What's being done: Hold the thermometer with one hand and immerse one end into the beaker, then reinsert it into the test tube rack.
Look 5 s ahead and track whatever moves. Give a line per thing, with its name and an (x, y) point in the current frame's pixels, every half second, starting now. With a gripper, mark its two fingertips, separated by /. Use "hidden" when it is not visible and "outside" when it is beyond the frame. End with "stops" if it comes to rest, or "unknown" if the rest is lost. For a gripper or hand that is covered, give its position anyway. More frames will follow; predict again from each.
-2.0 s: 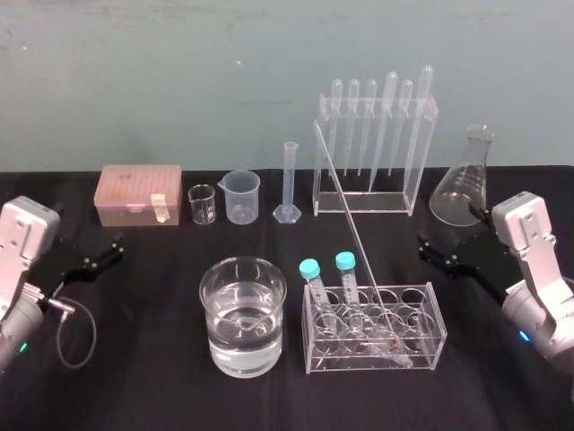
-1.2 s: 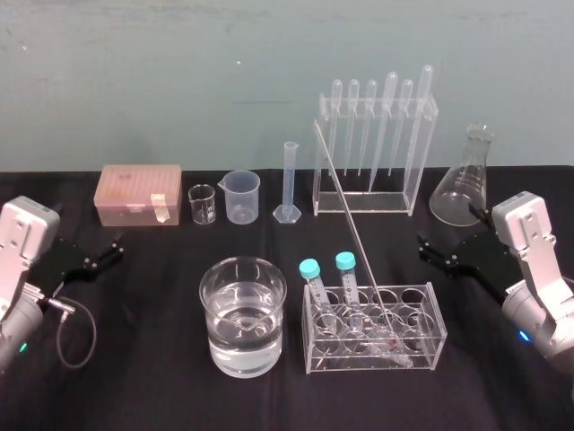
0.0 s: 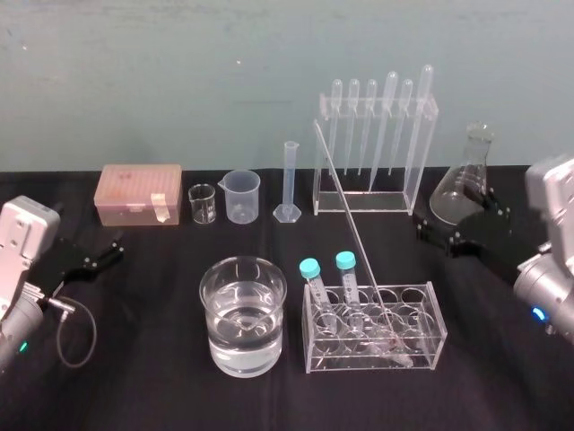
glass thermometer: (357, 235) (357, 235) (357, 235) (357, 235) (357, 235) (357, 235) (358, 235) (365, 205) (379, 163) (382, 119) (337, 78)
robot's right gripper: (407, 209)/(454, 186) (359, 193)/(395, 170) (304, 195)/(340, 171) (292, 187)/(330, 162) (296, 184)/(326, 164) (307, 178)/(319, 170) (314, 176)/(317, 174) (324, 148)/(327, 145) (361, 129)/(364, 127) (376, 25)/(379, 23) outside

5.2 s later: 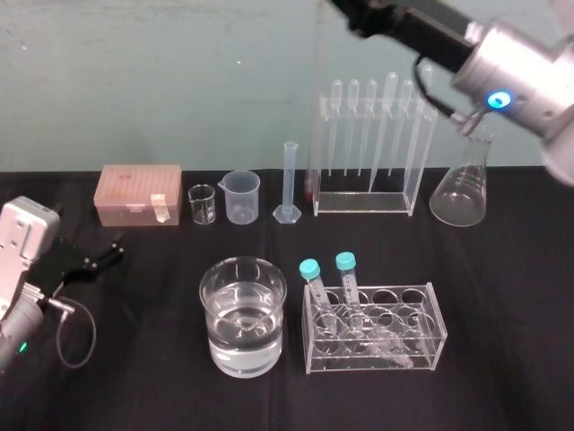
glass thermometer: (318, 61) (257, 123) (222, 186) (227, 231) (229, 239) (230, 240) stops
robot's right gripper: outside (190, 60)/(192, 57) (183, 135)/(184, 132) (188, 185)/(189, 181) (189, 192)/(190, 188) (193, 190)/(194, 187) stops

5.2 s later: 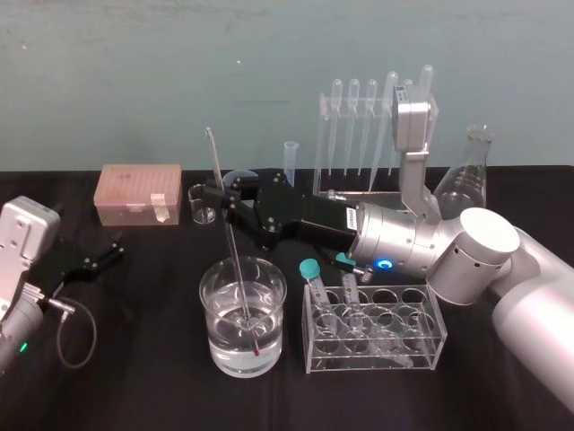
glass thermometer: (232, 242) (233, 242) (233, 242) (232, 244) (232, 244) (232, 244) (233, 221) (249, 116) (294, 22) (397, 93) (399, 151)
robot's right gripper: (194, 193)/(195, 189) (195, 192)/(196, 188) (196, 192)/(197, 189) (195, 195)/(196, 191) (195, 196)/(196, 192) (194, 196)/(195, 192) (195, 186)/(196, 183) (212, 32)/(213, 29) outside (382, 11)/(384, 9) (377, 90)/(379, 87)

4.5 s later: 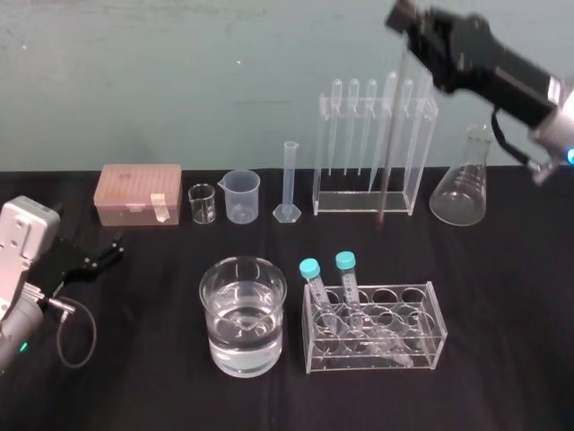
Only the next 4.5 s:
glass thermometer: (397, 93) (399, 151) (392, 178) (385, 202) (380, 217) (375, 223) (368, 228) (361, 232) stops
robot's right gripper: (382, 11)/(384, 9) (377, 90)/(379, 87) (365, 125)/(368, 122) (363, 146)/(365, 143) (357, 162)/(359, 159) (350, 170)/(352, 167) (348, 169)/(351, 166) (339, 174)/(353, 157) (333, 182)/(360, 151) (420, 163)/(470, 147)

